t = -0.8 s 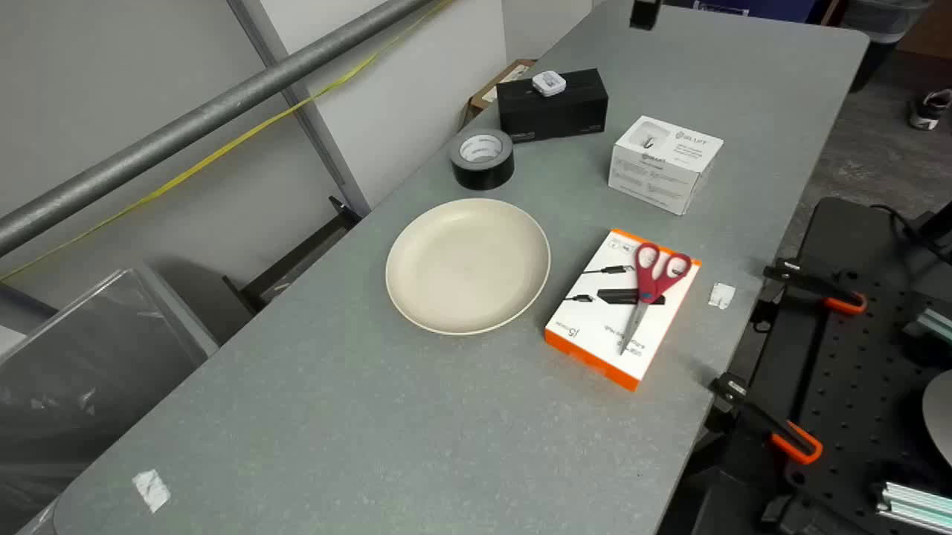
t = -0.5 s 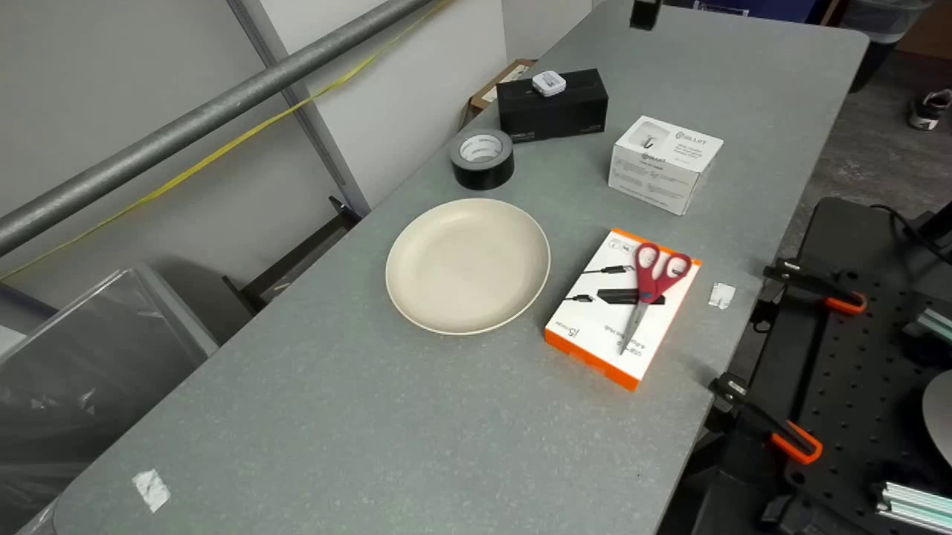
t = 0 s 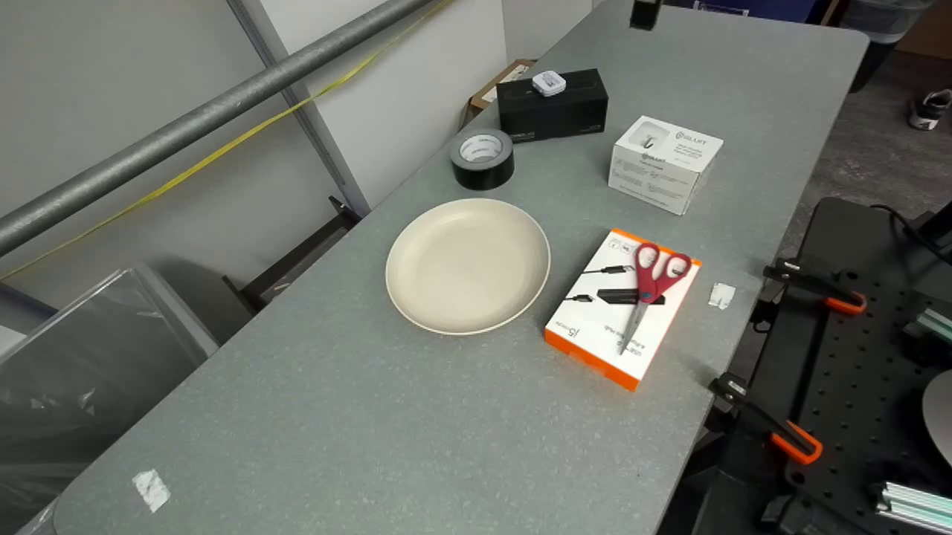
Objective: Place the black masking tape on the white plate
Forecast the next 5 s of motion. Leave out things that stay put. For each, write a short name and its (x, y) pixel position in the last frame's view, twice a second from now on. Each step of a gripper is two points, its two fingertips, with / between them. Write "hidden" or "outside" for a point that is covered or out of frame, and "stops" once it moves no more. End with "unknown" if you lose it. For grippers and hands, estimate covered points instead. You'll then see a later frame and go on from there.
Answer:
black tape roll: (482, 159) (482, 159) (482, 159) (482, 159) (482, 159) (482, 159) (482, 159) (480, 156) (478, 154) (468, 186) (456, 230)
black two-finger gripper: (641, 27)/(662, 0) (627, 22)/(650, 3) (540, 84)/(573, 39) (521, 99)/(556, 56) (490, 138)/(526, 101) (463, 170)/(500, 137) (458, 172)/(494, 140) (457, 170)/(481, 146) (455, 168)/(469, 152) (446, 201)/(456, 187) (435, 247)/(444, 233)

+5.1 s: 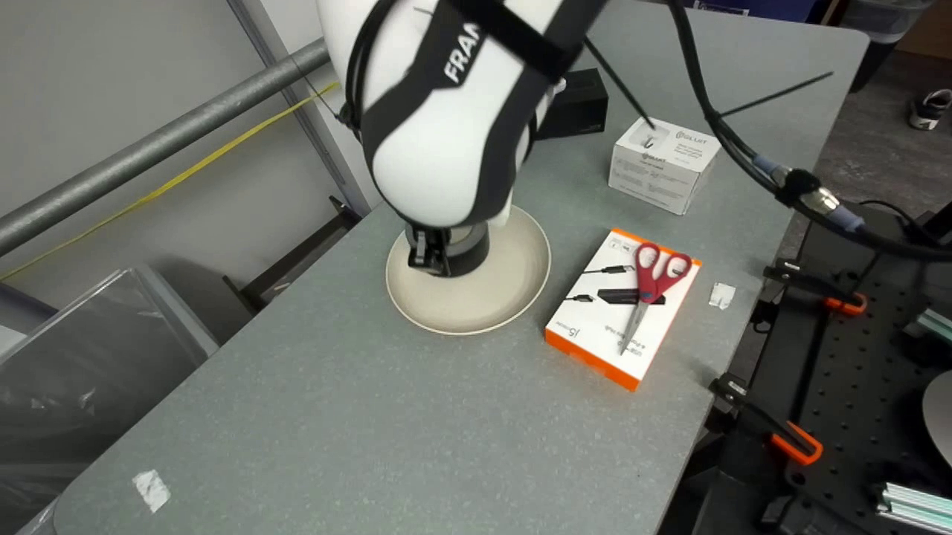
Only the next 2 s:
black tape roll: (452, 242) (459, 257) stops
black two-finger gripper: (431, 259)/(440, 245) (440, 271)/(449, 257) (444, 277)/(457, 258) (444, 280)/(464, 252) (445, 282)/(472, 247)

